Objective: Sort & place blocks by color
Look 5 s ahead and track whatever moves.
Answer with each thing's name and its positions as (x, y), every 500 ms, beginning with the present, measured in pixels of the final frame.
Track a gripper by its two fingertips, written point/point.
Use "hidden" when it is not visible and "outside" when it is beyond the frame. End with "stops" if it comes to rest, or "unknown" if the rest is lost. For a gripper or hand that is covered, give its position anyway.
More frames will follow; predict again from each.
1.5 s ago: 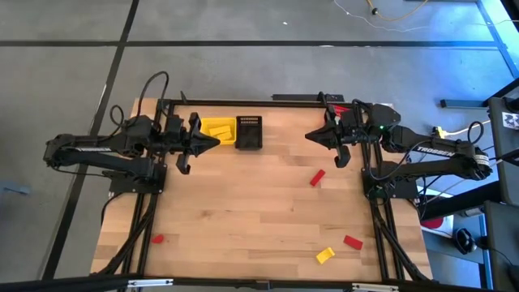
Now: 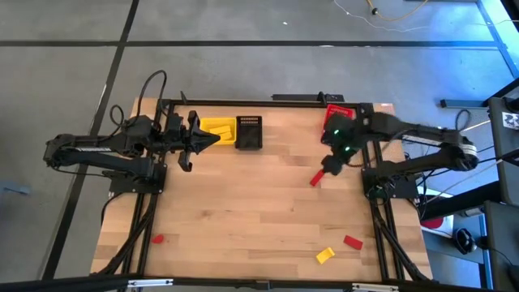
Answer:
long red block: (317, 177) (317, 177) (317, 177) (307, 175) (290, 173) (273, 170) (263, 162) (257, 151) (251, 140) (248, 131) (250, 135)
robot's right gripper: (323, 172)/(327, 168) (313, 174)/(323, 178) (316, 174)/(326, 181) (315, 177)/(323, 183) (303, 171)/(307, 171) (274, 173)/(275, 170) (260, 160)/(258, 156) (252, 148)/(251, 143) (250, 142)/(249, 137) (250, 133)/(253, 130) (247, 134)/(252, 131)

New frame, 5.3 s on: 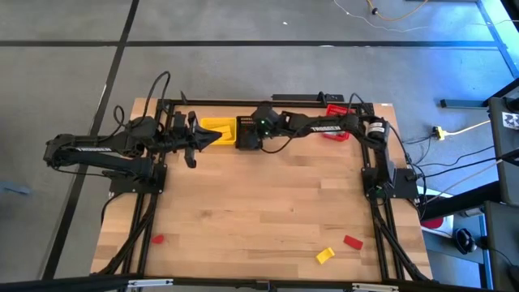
small red block: (157, 238) (157, 238) (157, 238) (157, 238) (157, 238) (157, 238) (157, 238) (157, 238) (156, 245) (164, 261) (170, 269)
robot's left gripper: (222, 134)/(222, 134) (223, 138)/(223, 138) (223, 142)/(223, 142) (223, 140)/(223, 140) (217, 152)/(218, 160) (172, 204)/(177, 213) (164, 233)/(171, 242) (160, 237)/(167, 245) (157, 240)/(165, 247) (156, 235)/(164, 242) (155, 244)/(163, 251)
robot's right gripper: (245, 134)/(253, 129) (259, 147)/(264, 138) (273, 161)/(273, 149) (274, 163)/(273, 151) (274, 163)/(273, 151) (274, 164)/(273, 151) (274, 165)/(273, 153) (274, 165)/(273, 153) (274, 165)/(273, 153) (273, 162)/(273, 150) (273, 161)/(273, 149)

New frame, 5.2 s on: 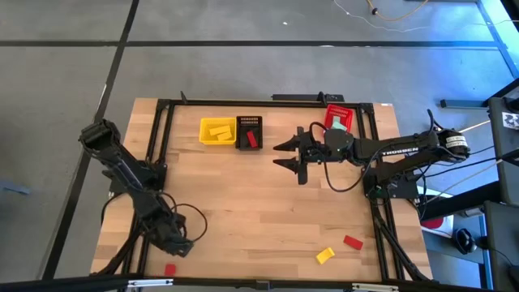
robot's left gripper: (164, 251)/(174, 256) (173, 265)/(184, 268) (165, 269)/(174, 275) (172, 264)/(170, 276) (170, 265)/(165, 278) (174, 264)/(170, 278) (176, 262)/(171, 276) (177, 254)/(170, 274) (180, 253)/(177, 273) (176, 255)/(172, 276) (175, 258)/(171, 278)

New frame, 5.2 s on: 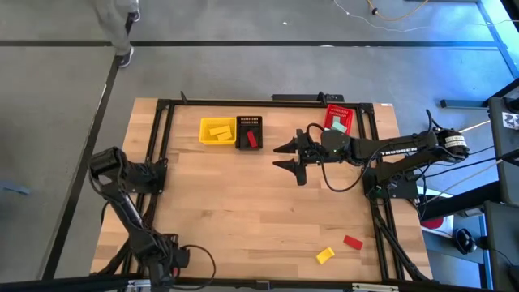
small red block: (173, 270) (173, 269) (174, 268) hidden hidden (241, 133) (242, 141) (251, 131) hidden (256, 140) (257, 140)
robot's left gripper: (173, 259)/(170, 280) (174, 257)/(172, 274) (176, 257)/(175, 267) (185, 250)/(184, 260) (219, 188)/(221, 197) (244, 131)/(247, 138) (247, 137)/(248, 143) (254, 127)/(257, 134) (257, 137)/(261, 144) (253, 130)/(259, 140) (251, 112)/(256, 123)
robot's right gripper: (273, 163)/(274, 151) (273, 163)/(274, 151) (273, 163)/(274, 151) (273, 163)/(274, 151) (273, 162)/(273, 150) (275, 151)/(274, 138) stops

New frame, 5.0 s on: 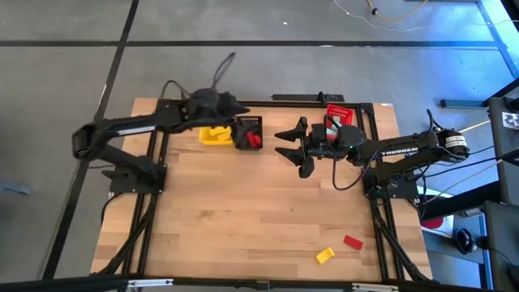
red arch block: (353, 242) (353, 242) (353, 242) (353, 242) (353, 242) (353, 242) (354, 244) (357, 244) (345, 232) (313, 200) (288, 164)
robot's left gripper: (251, 112)/(256, 123) (243, 133)/(243, 146) (233, 136)/(231, 150) (234, 135)/(232, 149) (234, 136)/(233, 150) (234, 137)/(233, 150) (234, 137)/(233, 150) stops
robot's right gripper: (275, 148)/(275, 135) (275, 148)/(275, 135) (275, 148)/(275, 136) (295, 197)/(297, 189) (346, 238)/(356, 232) (352, 245)/(362, 238) (351, 246)/(359, 238) (352, 249)/(359, 240) (350, 245)/(351, 242) (303, 204)/(303, 202) (279, 159)/(279, 156)

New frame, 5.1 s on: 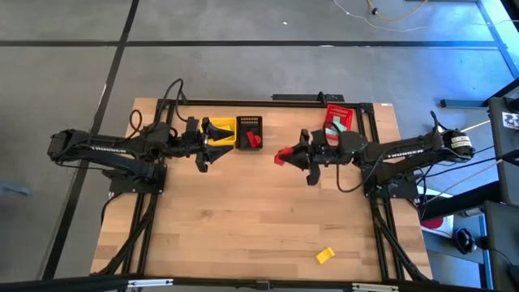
red arch block: (283, 157) (283, 157) (267, 144) (253, 127) stops
robot's right gripper: (279, 157)/(279, 154) (279, 157)/(279, 154) (265, 146)/(266, 143) (248, 125)/(249, 124) (247, 127)/(252, 125) (253, 126)/(258, 122) (279, 152)/(279, 145) (293, 153)/(291, 144) (293, 152)/(291, 143) (295, 168)/(291, 164) (330, 241)/(335, 239)

